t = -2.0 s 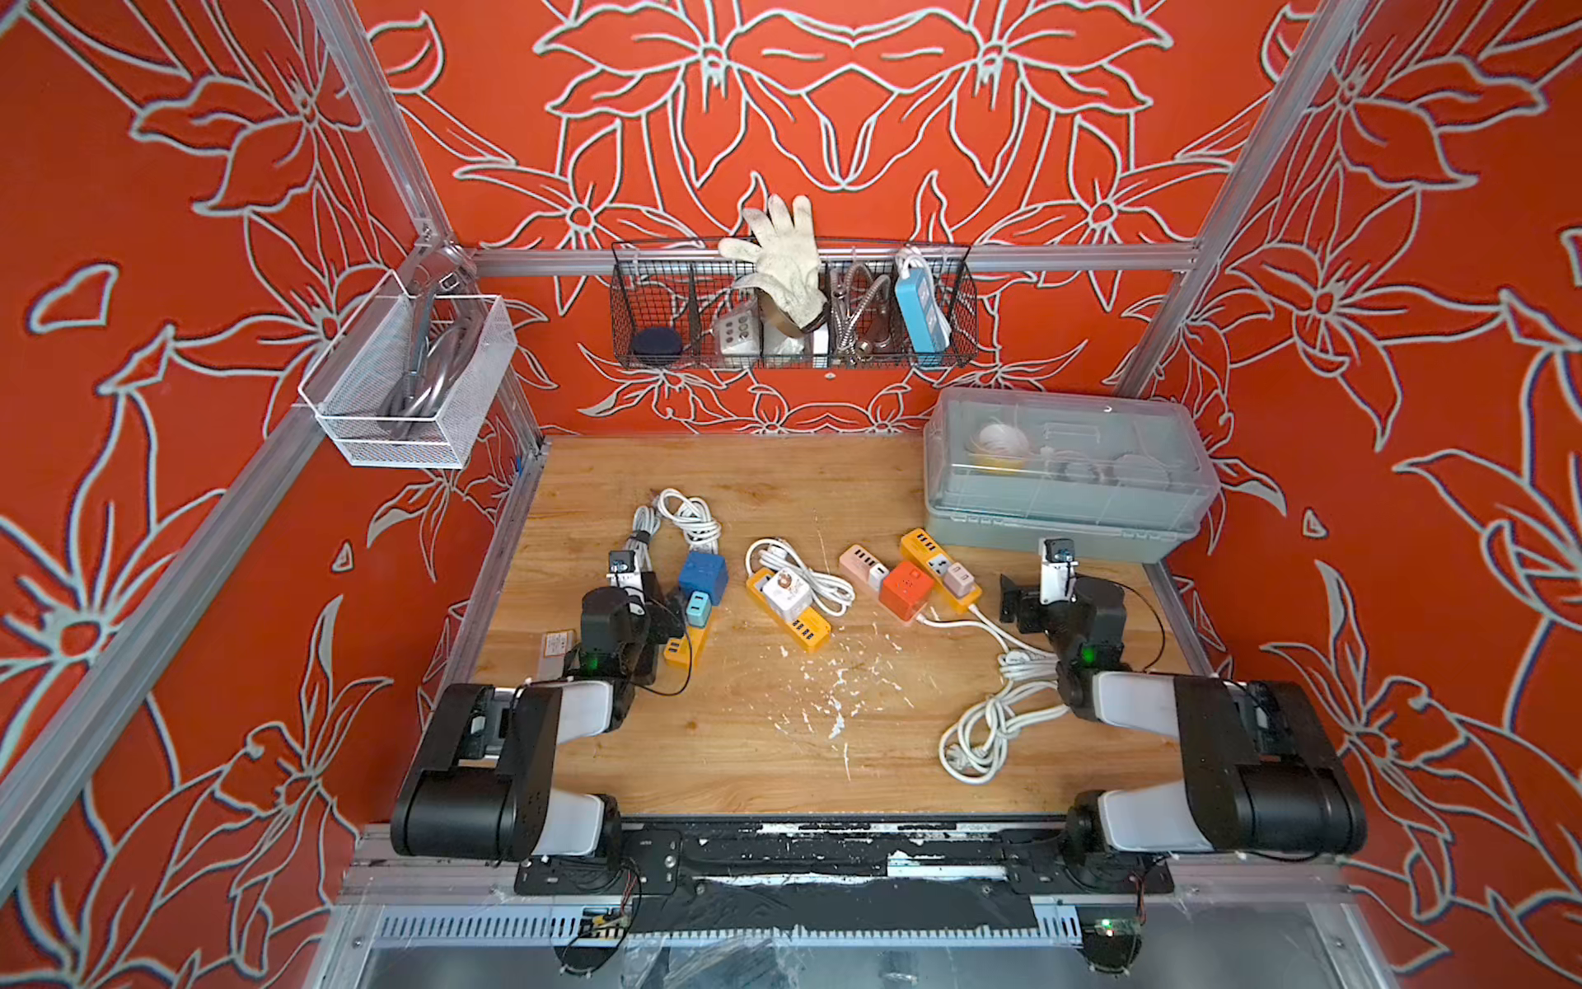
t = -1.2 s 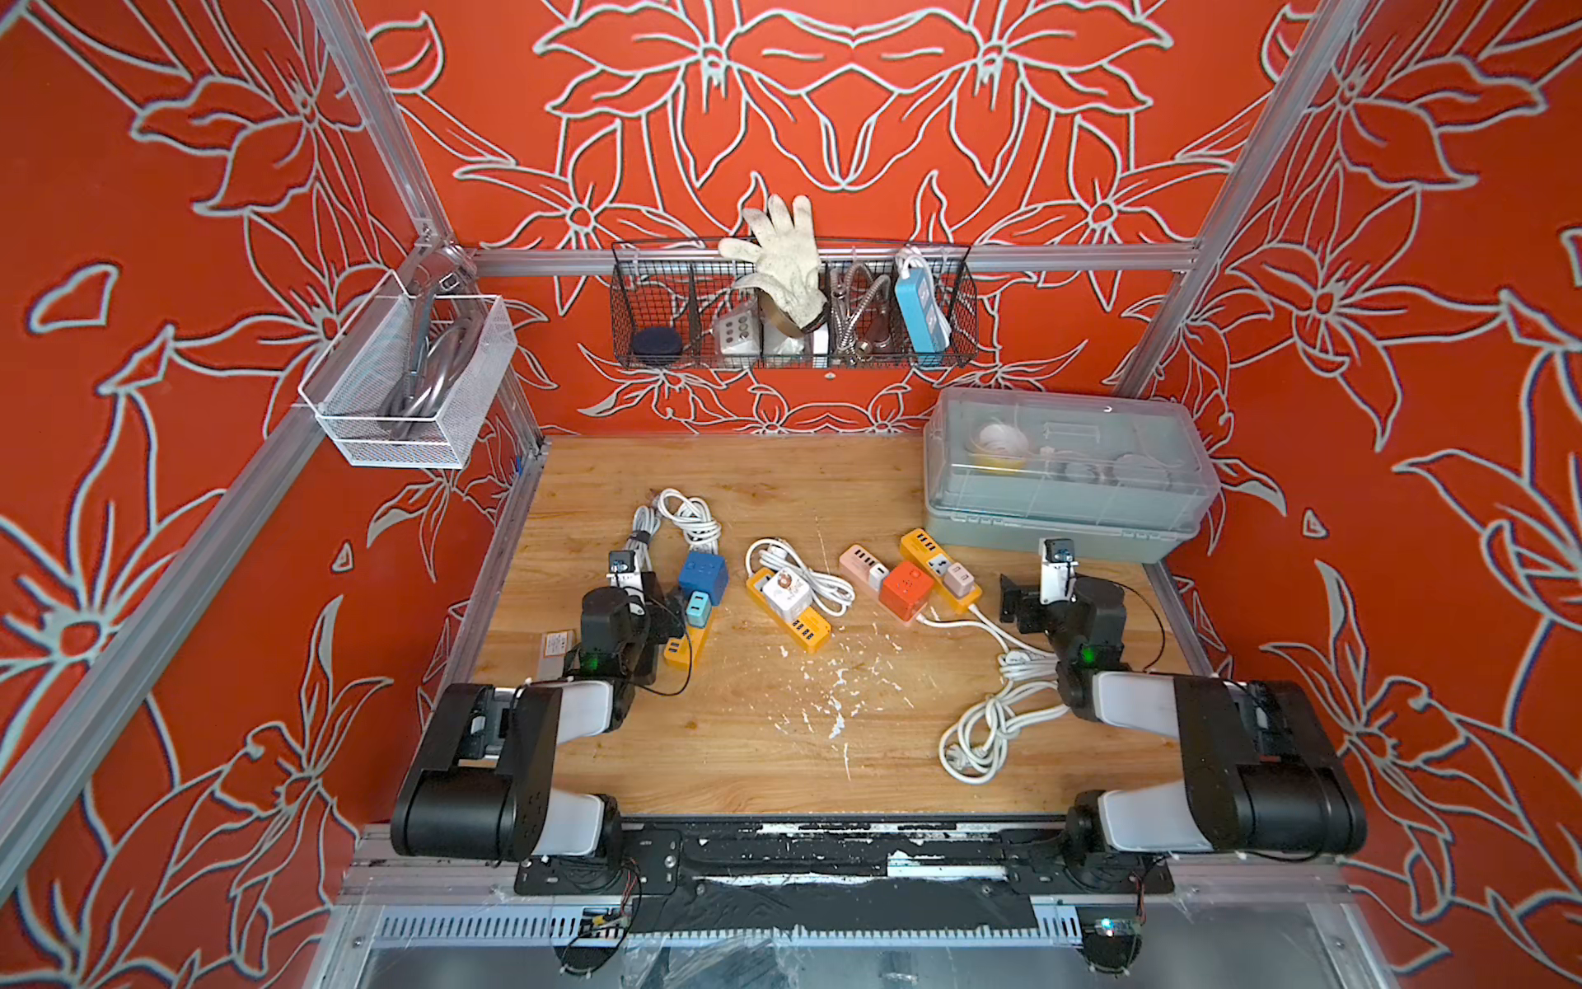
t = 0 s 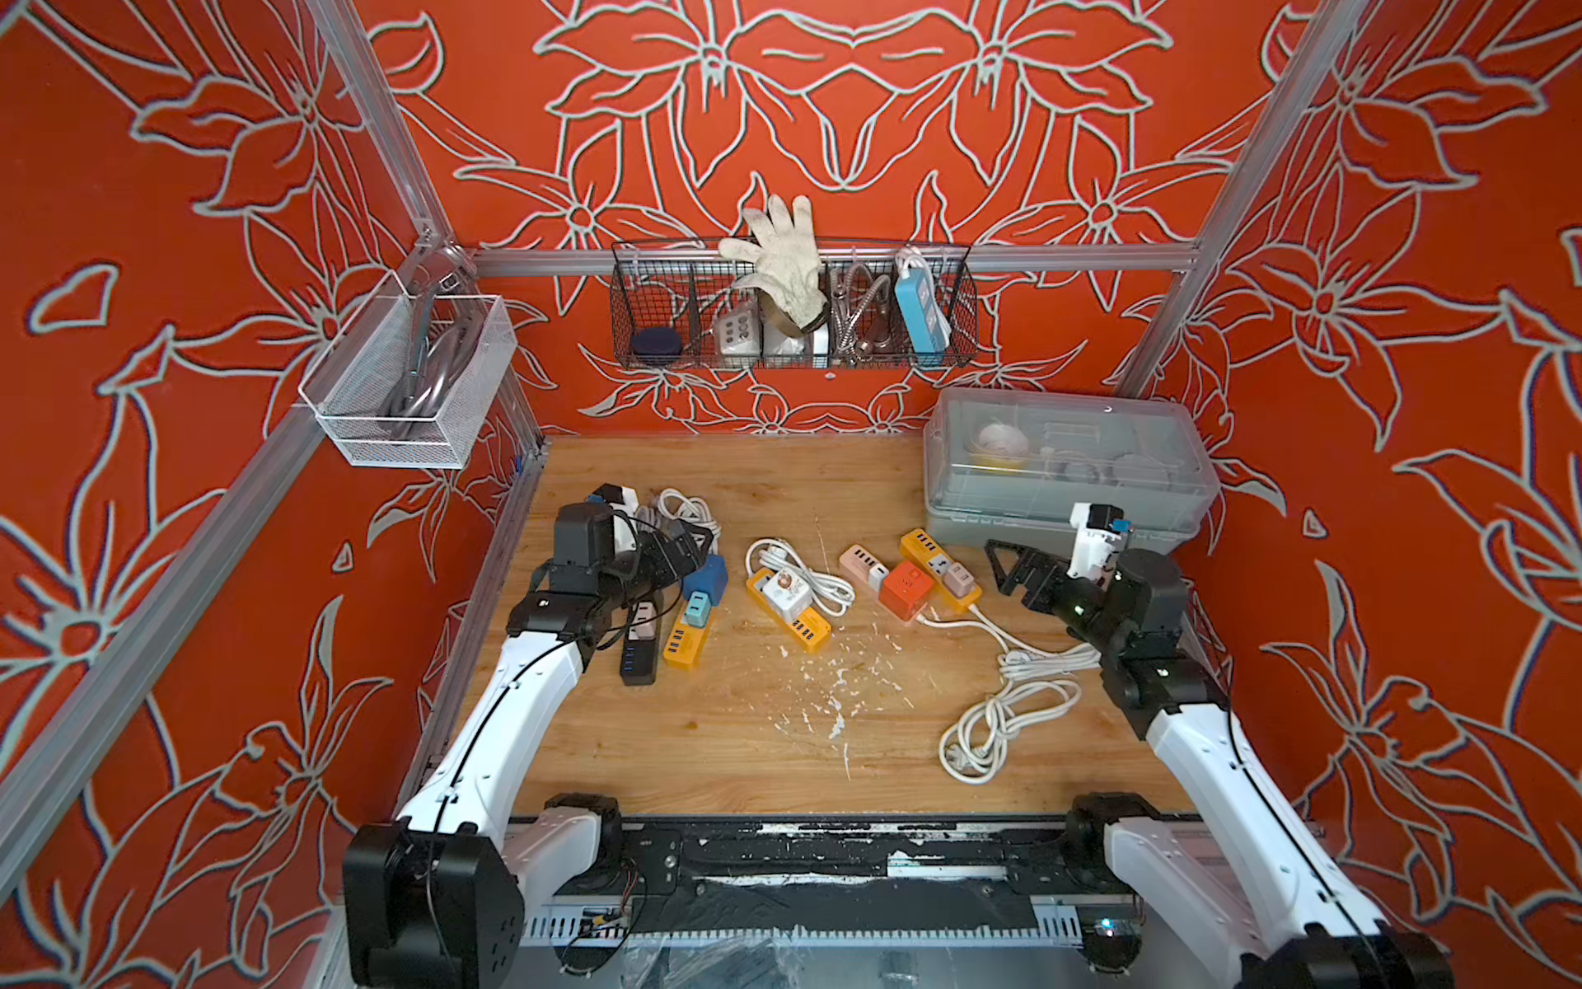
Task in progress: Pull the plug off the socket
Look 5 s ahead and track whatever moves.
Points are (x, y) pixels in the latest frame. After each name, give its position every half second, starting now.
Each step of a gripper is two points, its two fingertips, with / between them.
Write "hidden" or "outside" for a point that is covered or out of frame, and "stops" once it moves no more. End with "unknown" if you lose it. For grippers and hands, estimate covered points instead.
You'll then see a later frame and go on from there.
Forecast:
yellow power strip: (788, 611) (788, 611) (788, 611) (788, 611) (793, 609) (828, 650) (855, 680) stops
robot's left gripper: (666, 561)/(711, 534) (683, 617)/(721, 579) (663, 643)/(702, 598) (644, 645)/(686, 598) (642, 640)/(685, 594) (692, 639)/(724, 598) (769, 683)/(796, 644) (809, 675)/(827, 649) stops
robot's right gripper: (987, 544)/(1032, 556) (873, 573)/(916, 560) (773, 608)/(808, 562) (761, 599)/(798, 554) (772, 604)/(796, 575) (815, 643)/(836, 613) (845, 672)/(868, 643) stops

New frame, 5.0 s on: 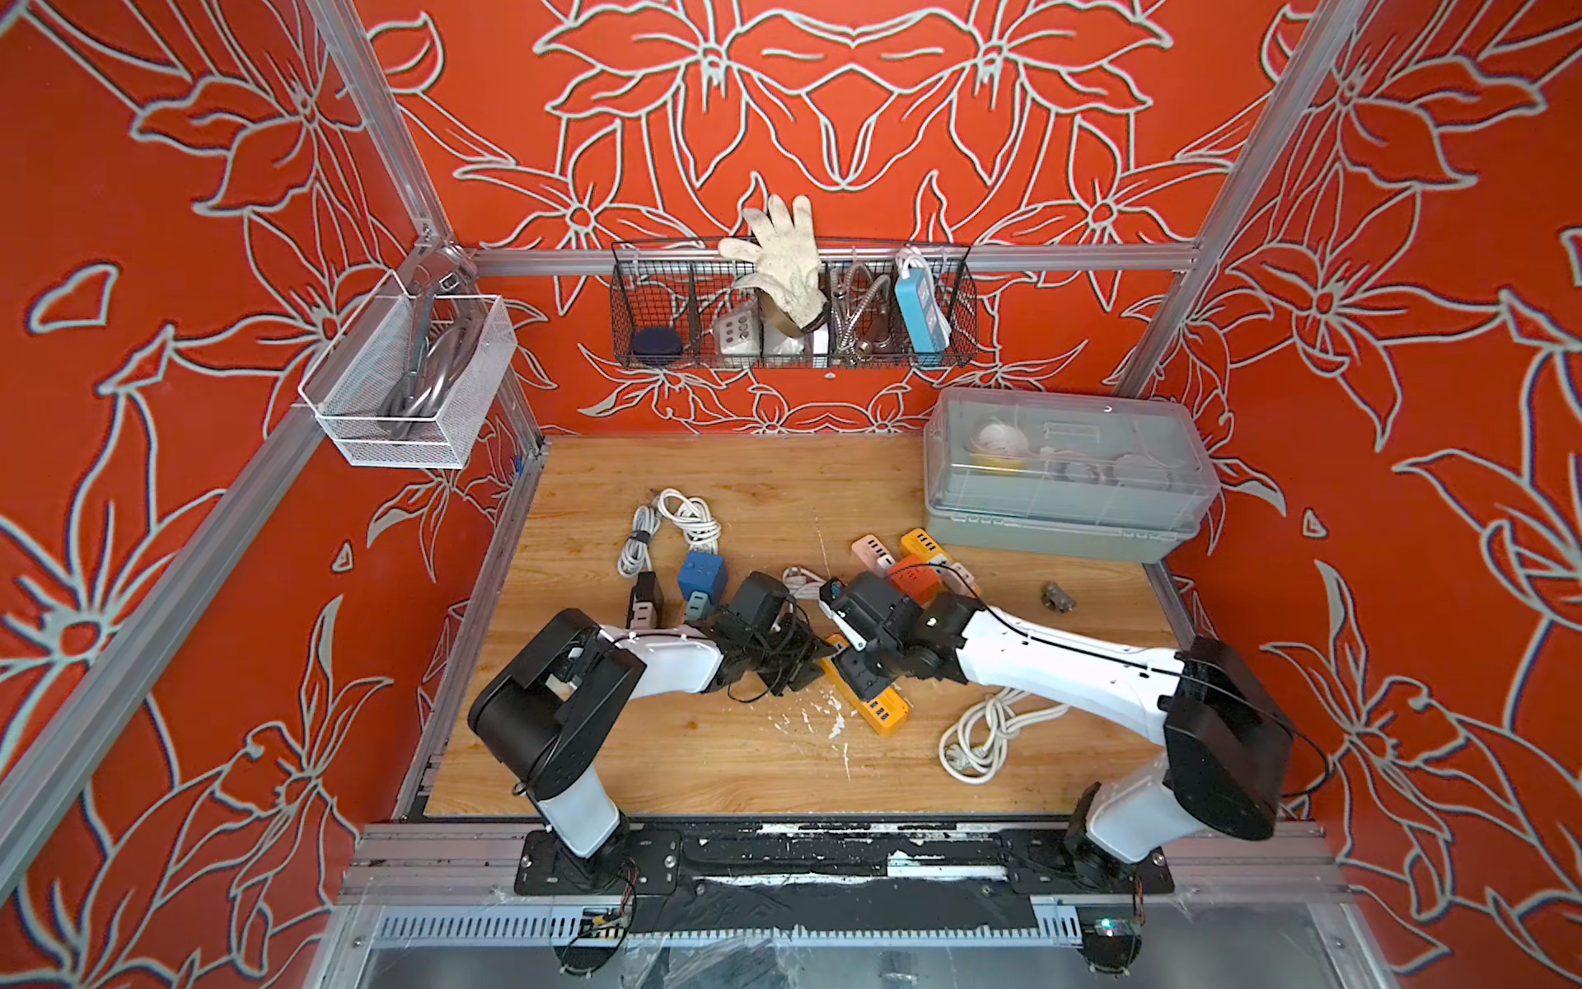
robot's right gripper: (844, 673)/(873, 648) (845, 673)/(875, 650) (845, 655)/(877, 637) (840, 656)/(874, 640) (837, 654)/(870, 640) (836, 655)/(869, 641) (833, 654)/(867, 639) (845, 649)/(879, 635) (848, 635)/(882, 624) (853, 657)/(886, 642) (851, 636)/(884, 626)

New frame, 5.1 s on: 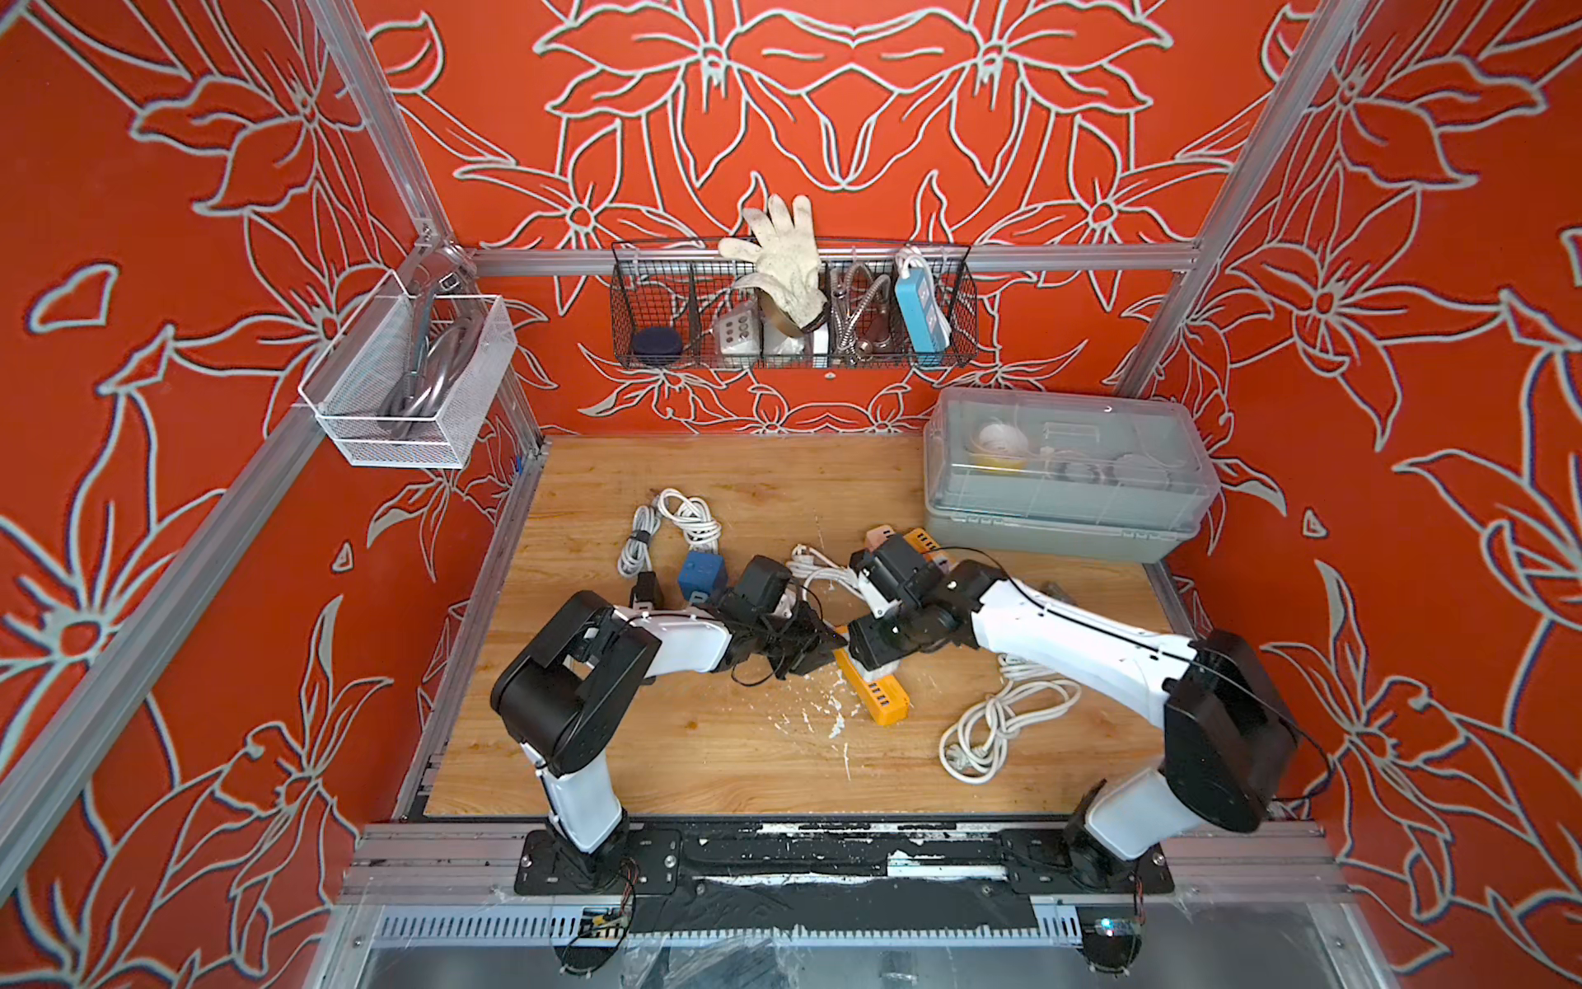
yellow power strip: (868, 677) (868, 669) (860, 660) (860, 660) (843, 640) (838, 640) (838, 643) (844, 648) (836, 638) (826, 613) (822, 589)
white cube plug: (878, 658) (878, 647) (872, 637) (873, 640) (860, 623) (855, 626) (855, 629) (863, 634) (892, 607) (926, 604) (938, 622)
robot's left gripper: (831, 659)/(841, 645) (828, 645)/(838, 632) (824, 641)/(835, 629) (804, 631)/(830, 609) (796, 694)/(822, 665) (821, 690)/(847, 664) (841, 678)/(851, 668) (847, 684)/(856, 673) (836, 664)/(848, 655) (829, 663)/(842, 653) (832, 592)/(851, 579)
robot's right gripper: (852, 650)/(886, 636) (856, 622)/(890, 618) (848, 622)/(883, 618) (857, 628)/(889, 624) (846, 607)/(878, 610) (839, 608)/(871, 613) (837, 612)/(869, 617) (854, 618)/(886, 625) (867, 573)/(898, 584) (919, 608)/(949, 617) (938, 603)/(967, 613)

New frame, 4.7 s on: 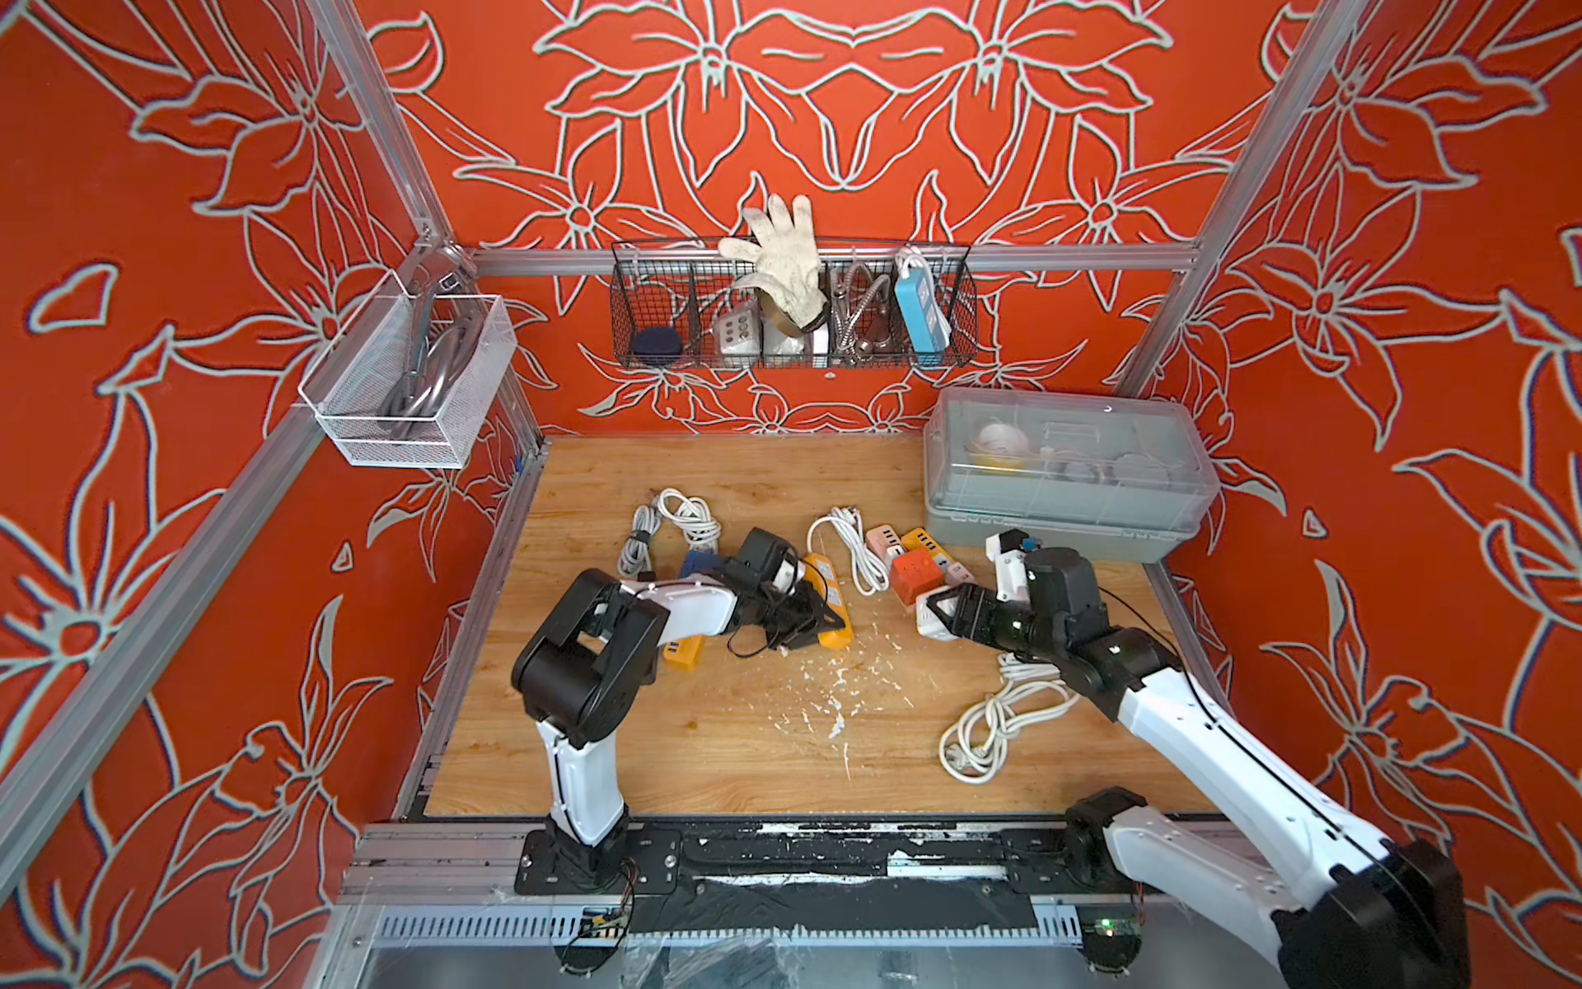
yellow power strip: (826, 601) (820, 582) (813, 566) stops
white cube plug: (939, 616) (937, 627) (922, 643) (828, 673) (755, 703) (753, 705) (761, 695) stops
pink power strip: (902, 569) (902, 569) (902, 569) (902, 569) (902, 569) (902, 569) (902, 569) (902, 569) (902, 570) (905, 580) (921, 623)
red cube plug: (917, 576) (917, 576) (917, 576) (917, 576) (917, 576) (917, 576) (917, 576) (917, 576) (917, 579) (920, 590) (938, 637)
robot's left gripper: (829, 634)/(842, 625) (825, 577)/(855, 562) (768, 562)/(807, 557) (649, 612)/(710, 596) (610, 620)/(671, 595) (627, 610)/(685, 588) (689, 601)/(738, 583) (710, 602)/(756, 584) (708, 604)/(755, 585) (708, 605)/(755, 585) (773, 623)/(814, 599)
robot's right gripper: (931, 601)/(959, 610) (941, 607)/(970, 618) (915, 624)/(939, 635) (814, 670)/(840, 672) (719, 707)/(745, 697) (747, 693)/(781, 663) (905, 612)/(955, 596) (913, 571)/(956, 566) (889, 574)/(934, 556) (890, 575)/(922, 560) (922, 629)/(957, 619)

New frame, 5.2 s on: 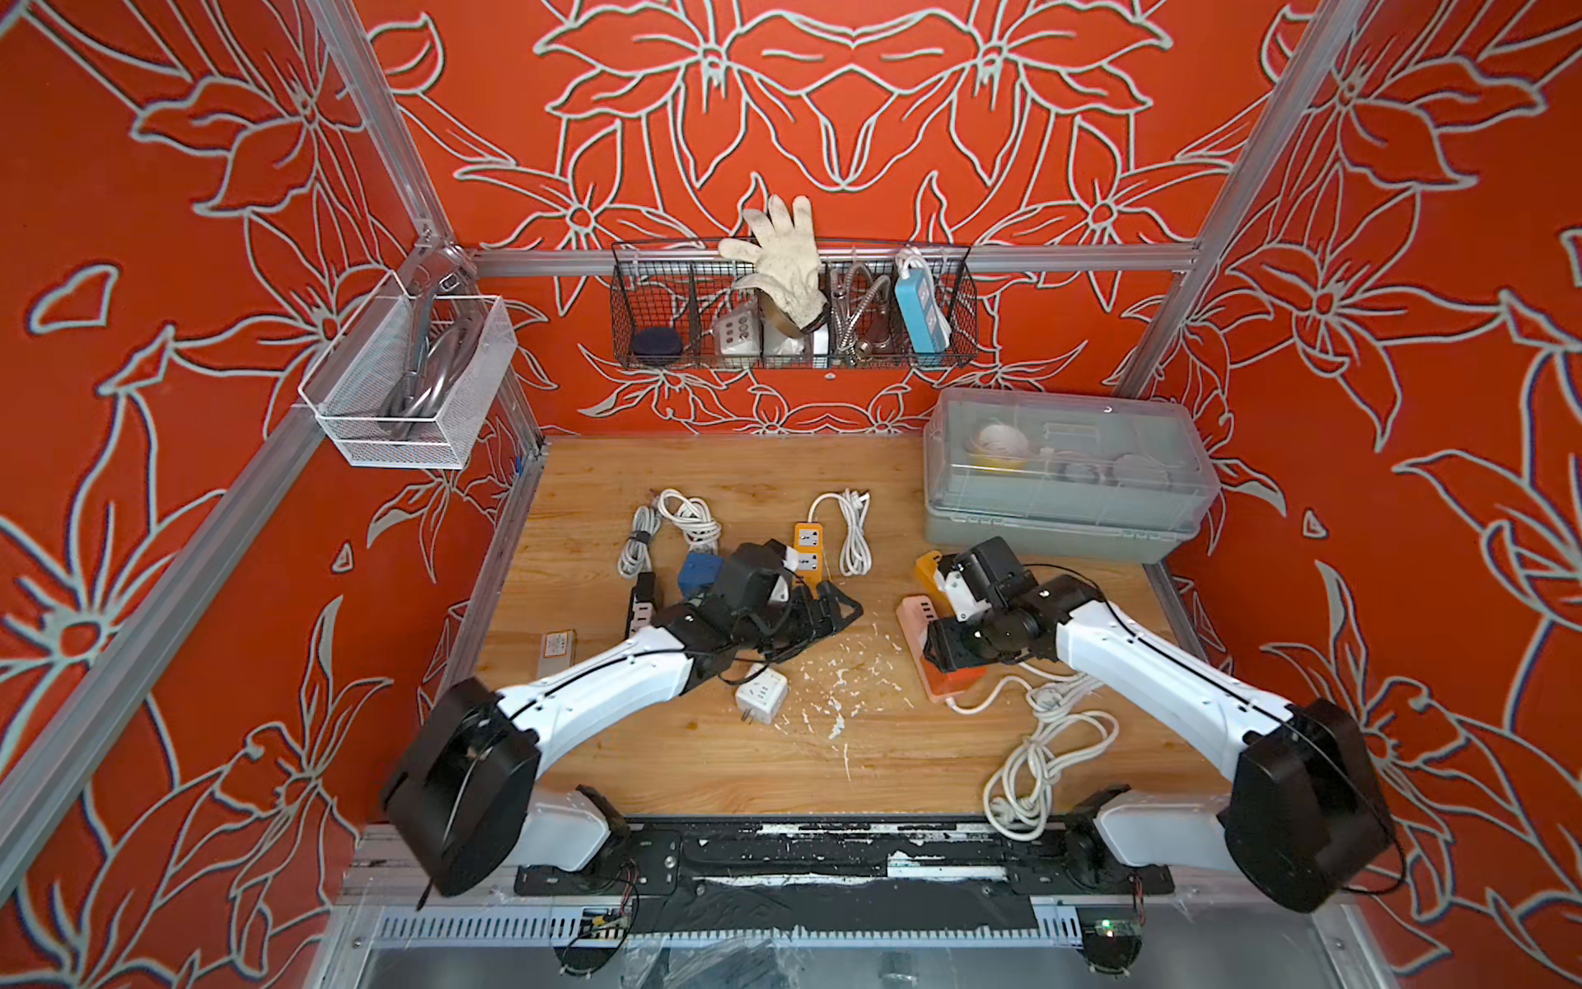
pink power strip: (929, 648) (920, 655) (911, 661) (903, 663) (895, 663) (893, 665) (892, 663) (878, 663) stops
red cube plug: (949, 665) (941, 672) (933, 677) (927, 675) (925, 673) (920, 675) (929, 668) (952, 660) (939, 648) (900, 641) (827, 616)
robot's left gripper: (820, 632)/(860, 610) (863, 653)/(900, 625) (880, 661)/(911, 634) (894, 656)/(909, 640) (888, 651)/(901, 638) (885, 651)/(897, 640) (884, 638)/(898, 631) (866, 643)/(880, 635) (843, 634)/(875, 624) (752, 584)/(805, 580) (647, 615)/(708, 600)
robot's right gripper: (927, 653)/(963, 646) (920, 658)/(956, 655) (913, 664)/(947, 664) (905, 662)/(936, 668) (899, 660)/(939, 673) (909, 675)/(938, 681) (918, 667)/(943, 674) (940, 662)/(968, 671) (936, 647)/(957, 659) (911, 642)/(924, 656) (814, 608)/(838, 615)

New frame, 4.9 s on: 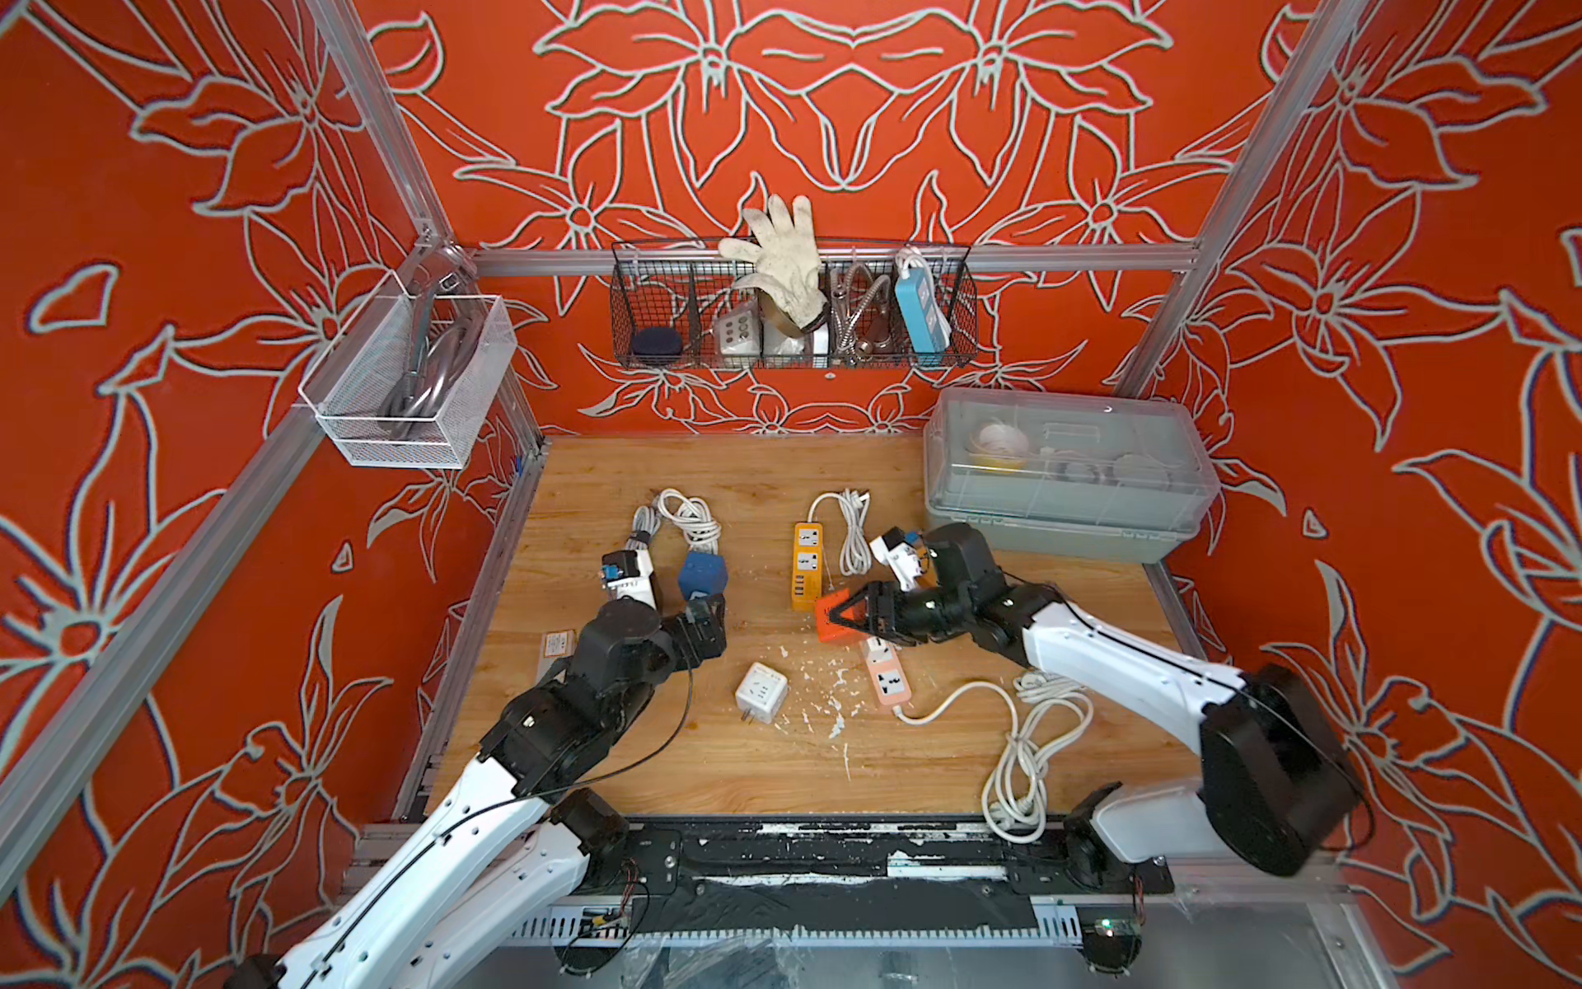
red cube plug: (840, 616) (774, 616) (766, 633) (780, 628) (786, 626) (786, 626) (786, 626) (786, 626) (786, 626) hidden (786, 626)
robot's left gripper: (659, 610)/(720, 597) (626, 627)/(688, 609) (632, 625)/(693, 607) (667, 613)/(724, 600) (716, 608)/(766, 593) (766, 631)/(810, 608) (827, 632)/(866, 622) (853, 633)/(886, 634) (867, 633)/(900, 638) (864, 641)/(893, 646) (866, 638)/(884, 640)
robot's right gripper: (832, 617)/(854, 625) (760, 616)/(789, 620) (749, 632)/(783, 634) (777, 618)/(815, 603) (883, 640)/(925, 623) (884, 650)/(922, 643) (917, 658)/(950, 665) (930, 649)/(959, 665) (933, 649)/(960, 666) (926, 650)/(951, 667) (918, 651)/(941, 669)

